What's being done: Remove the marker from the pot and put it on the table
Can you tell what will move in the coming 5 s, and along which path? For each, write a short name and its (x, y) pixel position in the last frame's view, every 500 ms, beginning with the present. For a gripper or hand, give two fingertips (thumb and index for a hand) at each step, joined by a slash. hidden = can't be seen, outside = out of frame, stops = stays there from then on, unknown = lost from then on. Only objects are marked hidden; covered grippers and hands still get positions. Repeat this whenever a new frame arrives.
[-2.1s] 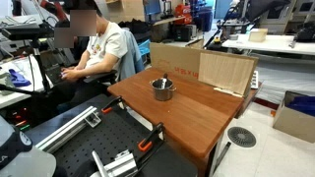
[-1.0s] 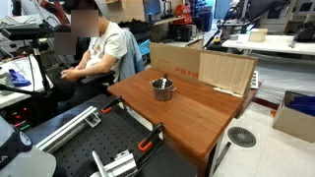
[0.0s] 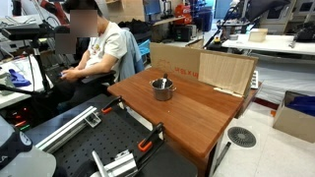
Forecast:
white marker with black cap: (163, 85) (163, 85) (163, 85) (163, 85) (163, 85) (163, 85) (163, 85) (163, 85) (164, 84) (164, 82) (165, 61)
gripper: outside (132, 8)/(113, 10) (152, 32)/(134, 31) (161, 47)/(144, 45) (169, 59)/(152, 56) (175, 73)/(158, 70) (175, 77)/(159, 75) (173, 80)/(161, 78) (169, 79)/(166, 78) (170, 76)/(166, 75) (172, 54)/(168, 53)

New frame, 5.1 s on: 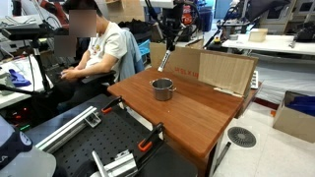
white marker with black cap: (165, 59) (178, 57) (185, 71) (189, 82) (194, 90) (198, 96) (201, 98) stops
dark smartphone: (62, 74) (62, 74) (62, 74) (62, 74) (63, 74) (65, 72) (60, 67) (59, 70) (60, 74) hidden hidden
hand on the left: (63, 71)/(61, 73) (63, 71)/(61, 73) (63, 71)/(61, 73) (63, 71)/(61, 73) (63, 71)/(61, 72) (69, 68)/(67, 70) (63, 61)/(62, 64) (53, 62)/(51, 62) (47, 65)/(43, 62) outside outside
hand on the right: (62, 74)/(61, 77) (62, 74)/(61, 77) (62, 74)/(61, 77) (62, 74)/(61, 77) (63, 72)/(62, 78) (67, 69)/(60, 77) (64, 62)/(56, 72) (58, 73)/(53, 81) (55, 83)/(52, 89) outside outside
gripper: (173, 51)/(169, 50) (188, 48)/(185, 46) (194, 65)/(191, 64) (199, 77)/(195, 75) (203, 85)/(200, 83) (208, 93)/(204, 92) (211, 94)/(207, 92) (217, 96)/(206, 91) (219, 93)/(203, 86) (218, 79)/(200, 73) (212, 58)/(193, 52)

